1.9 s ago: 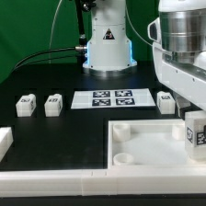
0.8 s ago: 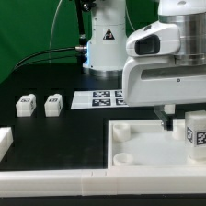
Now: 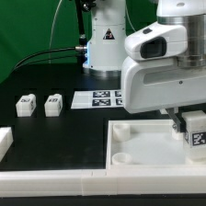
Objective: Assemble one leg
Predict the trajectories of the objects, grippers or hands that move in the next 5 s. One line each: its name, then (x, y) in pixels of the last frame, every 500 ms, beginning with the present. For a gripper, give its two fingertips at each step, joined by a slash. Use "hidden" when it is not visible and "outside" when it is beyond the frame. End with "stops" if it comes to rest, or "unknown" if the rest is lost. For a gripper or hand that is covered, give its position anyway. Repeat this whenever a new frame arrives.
gripper: (181, 131)/outside (185, 130)/(204, 128) (189, 127)/outside (196, 126)/(204, 133) (197, 125)/outside (188, 124)/outside (184, 127)/outside (181, 132)/outside (192, 131)/outside (191, 131)/outside (191, 129)/outside

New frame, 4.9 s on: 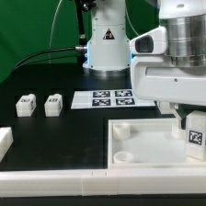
gripper: (190, 129)/outside (196, 128)/outside (193, 125)/outside (185, 127)/outside (186, 128)/outside (182, 134)/outside (193, 132)/outside (191, 132)/outside (187, 131)/outside (187, 130)/(200, 135) (191, 128)/(197, 135)

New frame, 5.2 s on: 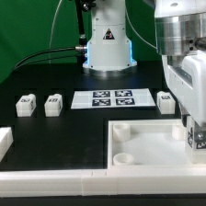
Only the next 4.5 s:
white square tabletop: (160, 147) (160, 147) (160, 147) (160, 147) (160, 147) (158, 147) (159, 147) (159, 147) (159, 145) (158, 143)
gripper: (190, 127)/(198, 138) (183, 126)/outside (176, 129)/outside (176, 132)/outside (174, 135)/outside (186, 134)/(204, 131) (186, 133)/outside (192, 130)/outside (198, 129)/outside (203, 128)/(203, 136)

